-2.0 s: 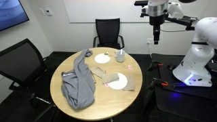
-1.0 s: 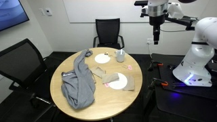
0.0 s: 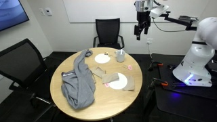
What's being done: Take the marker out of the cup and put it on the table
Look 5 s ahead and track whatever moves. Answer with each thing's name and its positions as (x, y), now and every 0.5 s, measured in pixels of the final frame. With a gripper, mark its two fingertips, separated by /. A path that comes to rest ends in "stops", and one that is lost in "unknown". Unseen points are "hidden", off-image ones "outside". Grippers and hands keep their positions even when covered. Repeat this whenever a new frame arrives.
gripper: (145, 34)/(138, 40) (138, 36)/(128, 38) (135, 37)/(124, 37) (136, 36)/(126, 35) (136, 35)/(127, 33) (132, 37)/(124, 35) (130, 40)/(121, 39) (129, 44)/(120, 43) (128, 44)/(120, 44) (127, 46)/(120, 45) (125, 47)/(119, 47)

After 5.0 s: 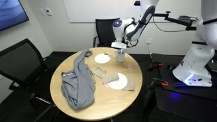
white marker with black cap: (121, 55) (121, 55) (121, 55) (121, 55) (121, 55) (121, 55) (121, 54) (121, 48) (122, 43) (122, 39) (122, 40)
gripper: (125, 47)/(119, 47) (123, 48)/(118, 48) (123, 49)/(119, 49) (123, 50)/(120, 50) (123, 50)/(120, 50) (122, 50)/(121, 50) (122, 49)/(120, 49) (123, 42)/(121, 42) (122, 35)/(121, 35) (122, 32)/(120, 32) (120, 34)/(118, 34)

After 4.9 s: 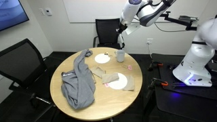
white marker with black cap: (122, 40) (122, 44) (123, 48) (117, 53) (117, 55) (118, 57) (120, 60) (119, 62) (118, 63) (115, 66) (114, 67)
gripper: (120, 33)/(118, 34) (119, 37)/(118, 38) (119, 41)/(118, 43) (113, 47)/(112, 49) (113, 48)/(112, 50) (115, 52)/(114, 53) (115, 55)/(114, 56) (114, 57)/(114, 58) (113, 58)/(113, 59) (113, 56)/(111, 60) (112, 50)/(109, 55)

